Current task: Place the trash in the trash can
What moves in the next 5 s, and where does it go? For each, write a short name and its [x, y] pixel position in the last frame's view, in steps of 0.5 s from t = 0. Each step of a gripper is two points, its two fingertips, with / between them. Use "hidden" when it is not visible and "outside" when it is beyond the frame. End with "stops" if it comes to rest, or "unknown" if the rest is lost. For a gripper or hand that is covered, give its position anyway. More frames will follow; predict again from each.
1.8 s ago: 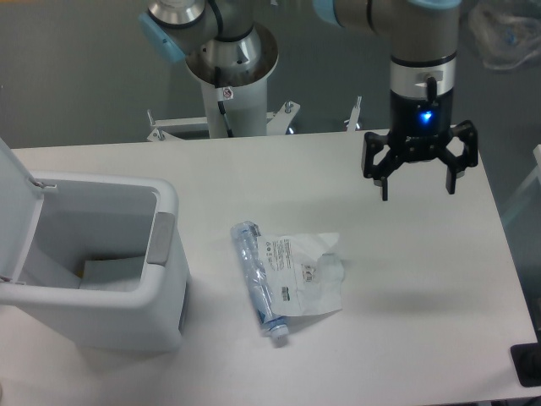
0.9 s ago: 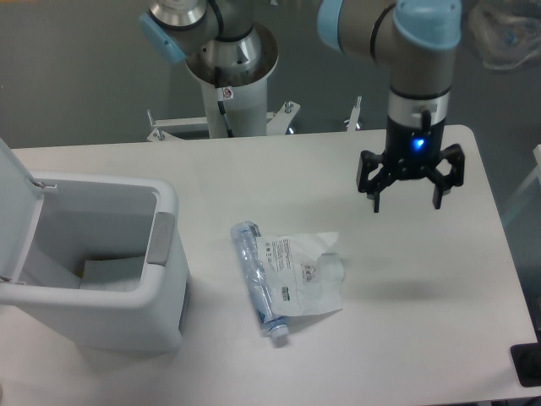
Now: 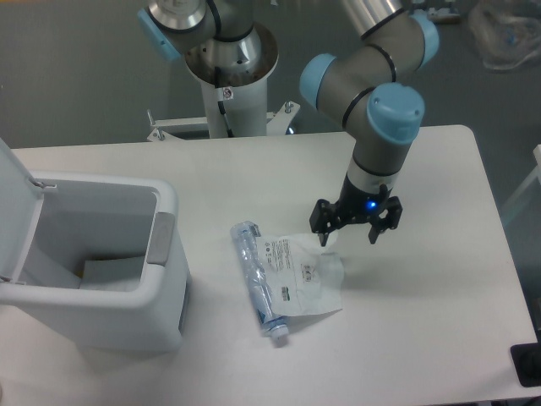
white plastic wrapper: [302, 274] [302, 274] [302, 274] [299, 274] [297, 273] [296, 273] [311, 281] [341, 290] [337, 274] [234, 251] [121, 242]
gripper: [370, 241]/[324, 244] [347, 252]/[303, 252] [337, 257]/[293, 256] [328, 256]/[286, 254] [315, 258]/[293, 257] [303, 256]/[303, 256] [314, 260]/[314, 260] [347, 263]/[347, 263] [353, 243]/[353, 243] [241, 207]/[241, 207] [131, 207]/[131, 207]

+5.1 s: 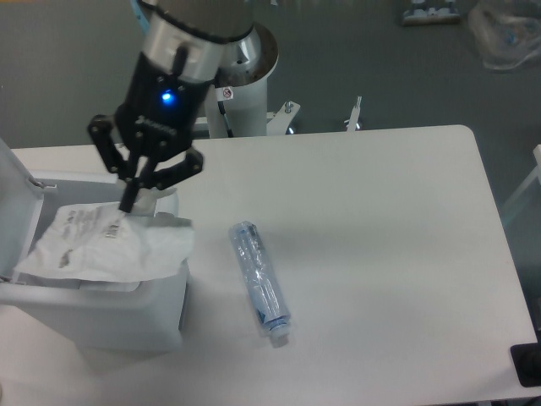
white plastic wrapper: [110, 242] [85, 244] [74, 253] [59, 255] [99, 255] [100, 271] stops
gripper: [126, 207]/[126, 207] [92, 210]/[92, 210] [78, 222]/[78, 222] [91, 232]/[91, 232] [120, 227]/[61, 206] [207, 216]/[138, 201] [345, 258]/[291, 264] [361, 297]/[312, 311] [331, 315]/[284, 326] [310, 315]/[264, 325] [300, 313]/[255, 322]

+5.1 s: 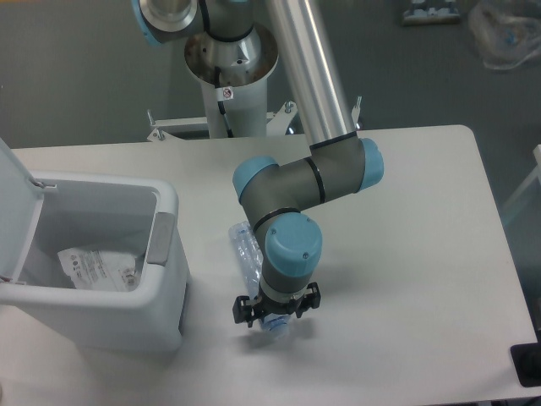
white plastic wrapper: [100, 271] [100, 271] [100, 271] [100, 271] [100, 271] [100, 271] [100, 271] [100, 271] [100, 271] [100, 271] [93, 283]
clear plastic bottle: [260, 280] [260, 280] [259, 281] [265, 282] [303, 284] [281, 253] [240, 212] [162, 213] [74, 227] [93, 260] [133, 250]
gripper: [297, 314]/[252, 323] [293, 315]/[250, 323] [289, 316]/[256, 323] [290, 319]/[261, 324] [339, 319]/[304, 328] [380, 288]/[333, 300] [290, 224]/[232, 229] [169, 216]/[107, 213] [84, 252]/[27, 244] [89, 267]/[23, 256] [104, 258]/[19, 245]

